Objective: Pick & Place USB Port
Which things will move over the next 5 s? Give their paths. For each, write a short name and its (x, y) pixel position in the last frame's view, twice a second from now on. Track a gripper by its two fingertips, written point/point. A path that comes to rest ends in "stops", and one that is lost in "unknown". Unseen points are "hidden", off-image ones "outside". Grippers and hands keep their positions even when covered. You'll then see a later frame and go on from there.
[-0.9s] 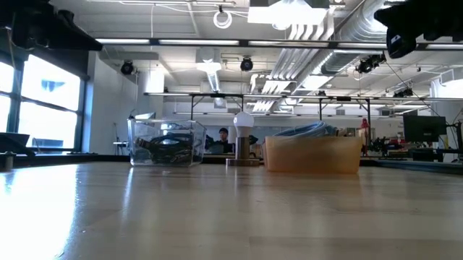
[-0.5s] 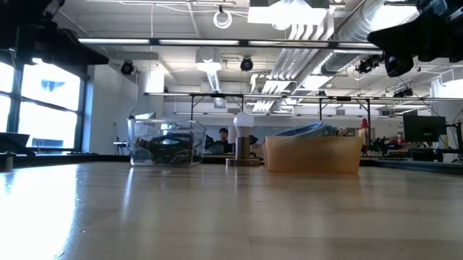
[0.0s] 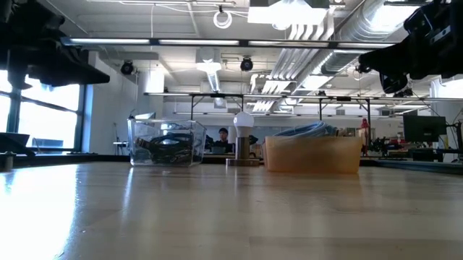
robot's left gripper: (108, 80)/(108, 80) (104, 77)/(104, 77) (96, 66)/(96, 66) (102, 71)/(102, 71) (95, 59)/(95, 59) (117, 80)/(117, 80) stops
robot's right gripper: (360, 60)/(360, 60) (356, 61)/(356, 61) (353, 68)/(353, 68) (351, 84)/(351, 84) stops

